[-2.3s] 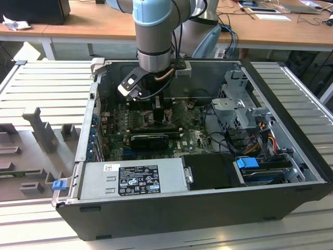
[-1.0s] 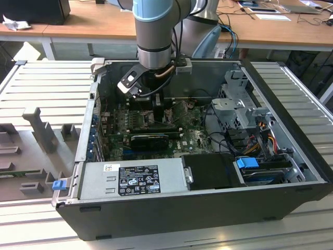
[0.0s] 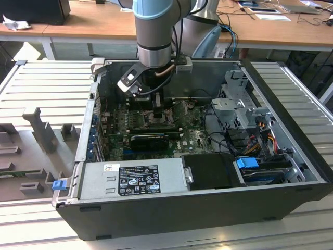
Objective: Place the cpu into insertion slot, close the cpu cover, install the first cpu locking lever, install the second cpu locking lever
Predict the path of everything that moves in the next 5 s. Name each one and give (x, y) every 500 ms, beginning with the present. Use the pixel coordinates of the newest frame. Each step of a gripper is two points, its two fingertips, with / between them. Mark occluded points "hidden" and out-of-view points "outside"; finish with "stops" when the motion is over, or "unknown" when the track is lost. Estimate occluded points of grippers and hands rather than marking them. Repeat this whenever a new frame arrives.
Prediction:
gripper: (158, 119)/(158, 115) (158, 117)/(158, 117) (158, 117)/(158, 117) (158, 116)/(158, 116) (158, 116)/(158, 116) (158, 115)/(158, 115) (160, 116)/(160, 115) (160, 114)/(160, 114) (160, 113)/(160, 113) (160, 110)/(160, 110) (163, 109)/(163, 109)

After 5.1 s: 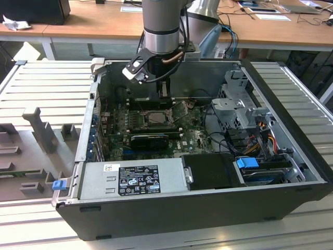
gripper: (163, 109)/(163, 109) (164, 107)/(164, 107) (166, 107)/(166, 107) (169, 106)/(169, 106) (169, 103)/(169, 103) (172, 102)/(172, 102) (175, 101)/(175, 101) (178, 100)/(178, 100) (179, 99)/(179, 99) (180, 97)/(180, 97) (183, 97)/(183, 97)

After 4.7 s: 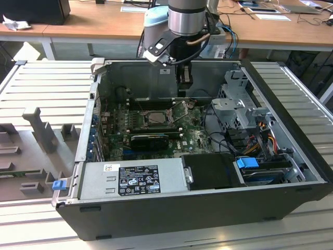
gripper: (181, 97)/(181, 97) (184, 98)/(184, 97) (184, 99)/(184, 98) (184, 99)/(184, 99) (183, 101)/(183, 101) (183, 103)/(183, 103) (187, 104)/(186, 104) (189, 105)/(189, 105) (190, 105)/(190, 105) (194, 106)/(194, 106) (194, 109)/(194, 109)

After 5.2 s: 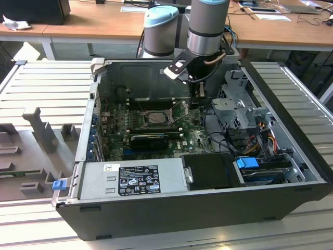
metal CPU cover frame: (179, 111) (178, 111) (177, 111) (176, 110) (175, 110) (173, 110) (172, 110) (170, 109) (169, 110) (167, 110) (165, 110)
gripper: (193, 109)/(193, 109) (191, 109)/(191, 109) (190, 109)/(190, 109) (188, 109)/(188, 109) (187, 109)/(187, 109) (185, 109)/(185, 109) (184, 109)/(184, 109) (181, 109)/(181, 109) (178, 109)/(178, 109) (173, 109)/(173, 109) (170, 109)/(170, 109)

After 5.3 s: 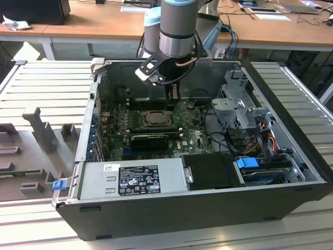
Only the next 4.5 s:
metal CPU cover frame: (164, 110) (163, 112) (161, 113) (160, 115) (158, 117) stops
gripper: (170, 111)/(170, 111) (168, 113)/(168, 113) (162, 113)/(162, 113) (161, 113)/(161, 113) stops

